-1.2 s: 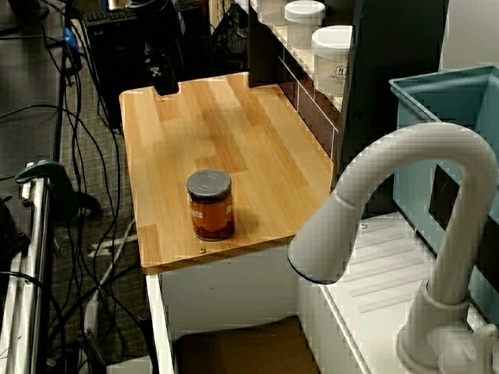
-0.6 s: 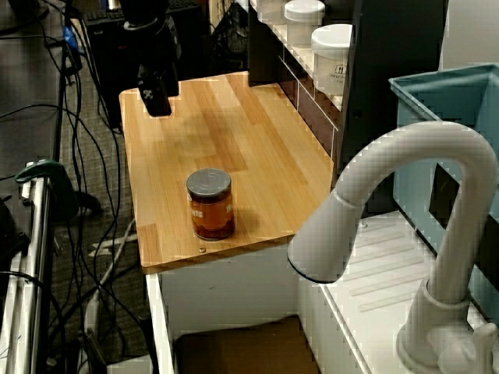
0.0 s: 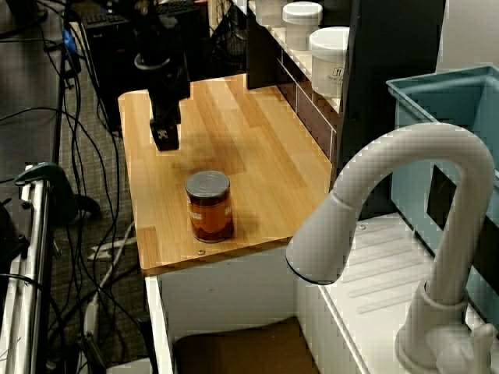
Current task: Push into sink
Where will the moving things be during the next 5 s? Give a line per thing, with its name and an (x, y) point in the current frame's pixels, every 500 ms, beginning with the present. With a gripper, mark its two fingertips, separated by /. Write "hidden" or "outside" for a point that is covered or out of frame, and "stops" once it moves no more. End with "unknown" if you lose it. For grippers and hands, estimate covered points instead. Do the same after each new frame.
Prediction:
orange can with silver lid: (211, 205) (211, 205) (211, 205) (224, 215) (242, 262) (262, 344) (264, 348) (275, 347) (287, 345) stops
black robot gripper: (168, 149)/(168, 143) (186, 166)/(186, 160) (187, 184)/(186, 178) (195, 198)/(194, 191) (201, 208)/(201, 202) (205, 216)/(204, 209) (204, 225)/(203, 218) stops

